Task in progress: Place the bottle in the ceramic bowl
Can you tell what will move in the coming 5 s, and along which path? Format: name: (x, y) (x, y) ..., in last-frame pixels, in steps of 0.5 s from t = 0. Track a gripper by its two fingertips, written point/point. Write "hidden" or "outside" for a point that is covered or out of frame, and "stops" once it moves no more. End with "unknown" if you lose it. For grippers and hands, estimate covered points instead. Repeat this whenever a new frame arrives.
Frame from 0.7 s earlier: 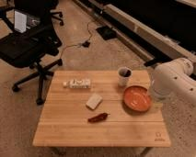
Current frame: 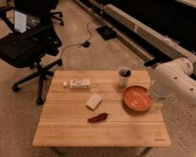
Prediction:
robot's right gripper: (150, 110)/(145, 92) (150, 110)/(145, 92) (149, 110)/(144, 92) (147, 109)/(141, 92) (142, 104)/(138, 93) (139, 99)/(137, 95) (138, 99)/(136, 95) (139, 103)/(134, 90) (139, 103)/(133, 90) stops

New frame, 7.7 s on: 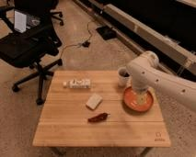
robot's right gripper: (138, 103)/(129, 84) (124, 103)/(114, 85) (111, 104)/(102, 87) (102, 106)/(93, 89) (94, 104)/(85, 88) (94, 100)/(88, 88) (95, 97)/(89, 86) (99, 91)/(96, 85) (108, 89)/(105, 83) (115, 88)/(112, 81) (112, 91)/(106, 78)

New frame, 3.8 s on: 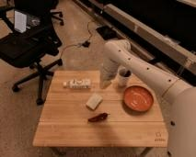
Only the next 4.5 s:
robot's right gripper: (103, 90)/(100, 84) (111, 88)/(109, 82) (115, 89)/(111, 80) (103, 93)/(95, 77) (88, 93)/(80, 78) (81, 91)/(71, 78) (79, 86)/(71, 74) (83, 87)/(76, 77) (85, 90)/(79, 80) (84, 90)/(81, 85)

